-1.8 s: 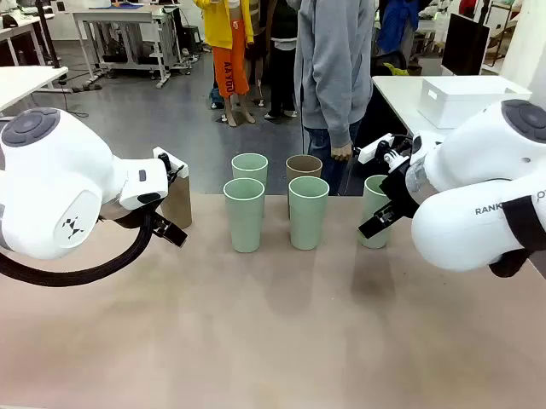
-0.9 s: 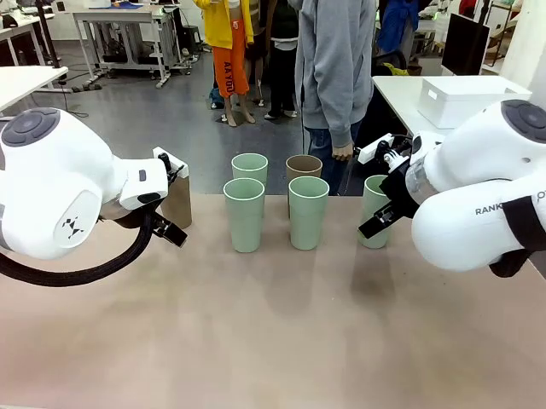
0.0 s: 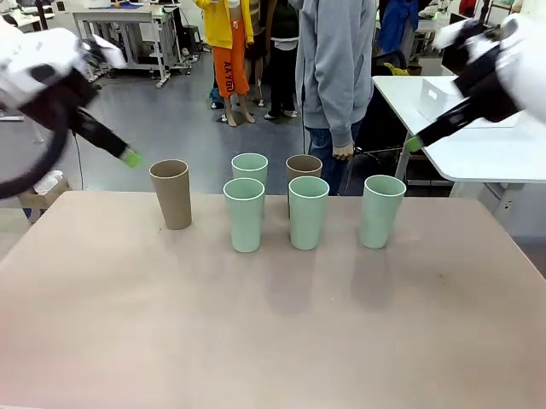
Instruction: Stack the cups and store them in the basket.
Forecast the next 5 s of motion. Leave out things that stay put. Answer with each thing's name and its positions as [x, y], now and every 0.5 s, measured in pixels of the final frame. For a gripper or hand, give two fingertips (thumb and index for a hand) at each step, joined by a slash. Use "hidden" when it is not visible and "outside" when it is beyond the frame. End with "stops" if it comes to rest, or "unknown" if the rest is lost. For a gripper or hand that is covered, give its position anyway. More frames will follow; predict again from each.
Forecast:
hand on the left: [352, 154]/[348, 158] [352, 154]/[348, 158] [353, 154]/[348, 158] [354, 154]/[349, 158] [354, 155]/[349, 158] [346, 153]/[341, 156] [316, 149]/[311, 152] [280, 161]/[274, 162] [239, 171]/[233, 172] [221, 177]/[215, 179] [218, 181]/[212, 183]
robot's left gripper: [142, 167]/[120, 150] [49, 150]/[52, 129] [16, 142]/[27, 124] stops
robot's right gripper: [437, 133]/[407, 148] [537, 132]/[522, 150] outside stops

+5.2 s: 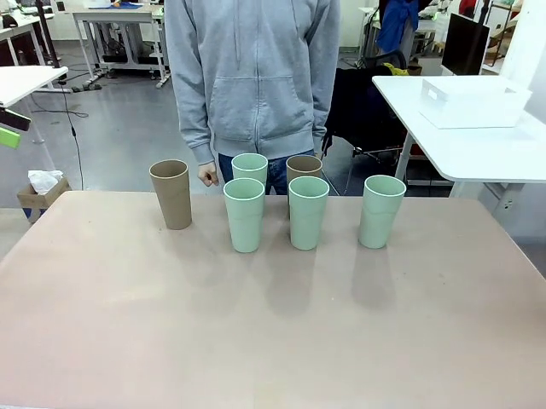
hand on the left: [217, 183]/[211, 184] [222, 181]/[216, 183] [227, 180]/[222, 182] [230, 178]/[224, 180] stops
hand on the right: [314, 163]/[317, 165] [317, 167]/[321, 170] [320, 172]/[324, 174] stops
robot's left gripper: [19, 142]/[30, 125] [19, 142]/[30, 125] [19, 142]/[30, 125] [19, 142]/[30, 125] [48, 160]/[58, 145] [94, 184]/[103, 165] [112, 195]/[119, 176] [109, 193]/[117, 173] [123, 202]/[132, 183] [136, 210]/[147, 192] [139, 209]/[152, 191]
robot's right gripper: outside outside outside outside [506, 163]/[506, 177] [458, 184]/[458, 200] [436, 199]/[435, 217] [440, 197]/[439, 215] [415, 204]/[417, 220] [397, 209]/[402, 226] [395, 206]/[400, 224]

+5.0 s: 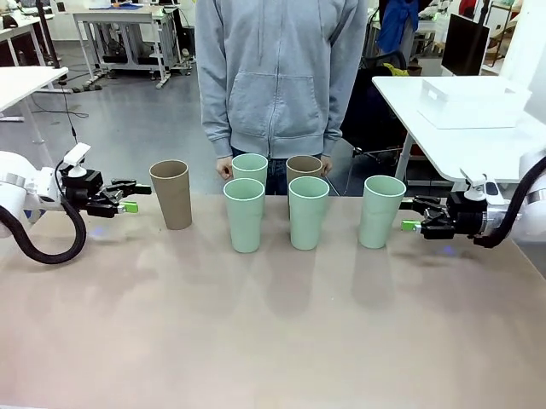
robot's left gripper: [139, 209]/[152, 191] [148, 203]/[158, 185] [158, 203]/[167, 185] [162, 204]/[171, 186] [165, 205]/[173, 187] [172, 205]/[181, 187] [177, 206]/[186, 188] [183, 208]/[191, 190] [186, 209]/[194, 193] [192, 205]/[196, 196] [188, 207]/[195, 192]
robot's right gripper: [395, 206]/[400, 224] [394, 204]/[398, 221] [393, 204]/[398, 220] [389, 205]/[394, 221] [379, 206]/[385, 223] [374, 207]/[380, 222] [365, 210]/[370, 224] [361, 209]/[366, 223] [360, 209]/[365, 222] [357, 211]/[360, 218] [360, 209]/[364, 221]

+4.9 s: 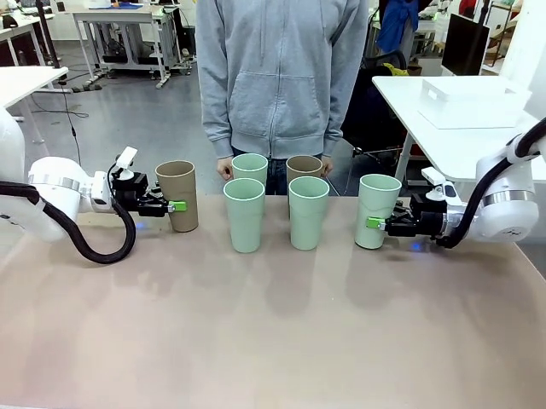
brown cup: [178, 196] [178, 196] [163, 170] [134, 179] [131, 200] [131, 208] stops
green cup: [376, 211] [376, 211] [385, 186] [404, 199] [415, 208] stops
hand on the left: [232, 176]/[227, 179] [232, 176]/[227, 179] [231, 176]/[226, 179] [231, 177]/[226, 180] [231, 178]/[226, 181] [231, 178]/[225, 181] [231, 178]/[225, 181] [231, 178]/[226, 181] [231, 174]/[224, 177] [257, 150]/[217, 169] [271, 159]/[233, 176]
hand on the right: [322, 174]/[326, 176] [322, 174]/[326, 176] [322, 174]/[326, 176] [322, 174]/[325, 176] [322, 174]/[325, 176] [322, 174]/[325, 176] [322, 174]/[325, 176] [322, 174]/[326, 176] [324, 177]/[329, 180] [296, 154]/[331, 169] [291, 158]/[322, 173]
robot's left gripper: [188, 207]/[195, 192] [188, 207]/[195, 192] [174, 184]/[183, 167] [145, 197]/[158, 176] [141, 217]/[155, 195] [142, 225]/[155, 203] stops
robot's right gripper: [360, 209]/[364, 221] [360, 209]/[364, 220] [366, 184]/[369, 200] [381, 196]/[386, 218] [390, 203]/[396, 226] stops

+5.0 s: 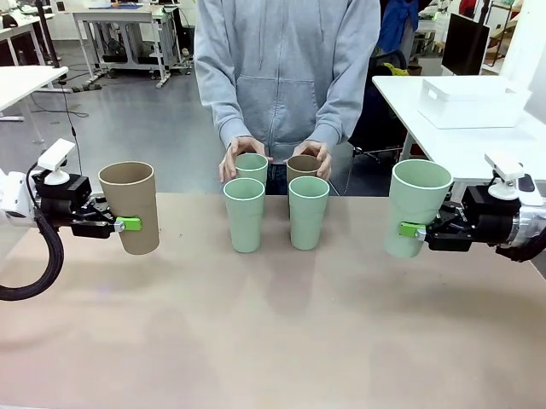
green cup: [250, 187] [219, 108] [153, 87] [129, 142] [127, 170] [127, 181] stops
brown cup: [303, 188] [363, 91] [420, 90] [430, 141] [426, 169] [422, 181] stops
green cup: [245, 215] [245, 215] [245, 215] [245, 215] [245, 215] [245, 215] [235, 183] [124, 59] [100, 73] [119, 138] [123, 156]
green cup: [307, 212] [307, 212] [307, 212] [307, 212] [307, 212] [307, 212] [319, 181] [425, 70] [444, 102] [433, 147] [431, 156]
hand on the left: [271, 159]/[233, 176] [234, 78]/[181, 60] [181, 68]/[121, 17] [159, 119]/[95, 71] [204, 131]/[155, 91] [258, 167]/[239, 170] [257, 158]/[233, 157] [159, 44]/[124, 29] [131, 49]/[74, 17] [150, 118]/[91, 102] [179, 83]/[153, 85]
hand on the right: [291, 158]/[322, 173] [346, 63]/[403, 35] [390, 63]/[457, 8] [399, 108]/[473, 65] [338, 133]/[382, 127] [291, 174]/[311, 192] [309, 156]/[326, 170] [399, 33]/[438, 32] [415, 64]/[469, 50] [406, 111]/[465, 102] [417, 80]/[436, 85]

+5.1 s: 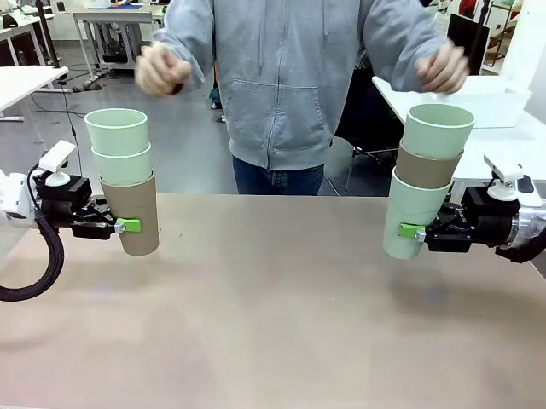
hand on the left: [185, 70]/[167, 75] [237, 170]/[230, 171] [237, 177]/[230, 180] [228, 180]/[222, 182] [224, 184]/[218, 186] [223, 184]/[217, 186] [234, 179]/[228, 181] [241, 179]/[234, 182] [268, 187]/[262, 191] [298, 178]/[293, 182] [330, 165]/[325, 168]
hand on the right: [420, 70]/[429, 78] [350, 179]/[356, 180] [321, 177]/[326, 181] [322, 178]/[327, 181] [324, 180]/[328, 182] [320, 183]/[324, 185] [317, 177]/[322, 180] [321, 163]/[325, 165] [318, 142]/[321, 145] outside outside

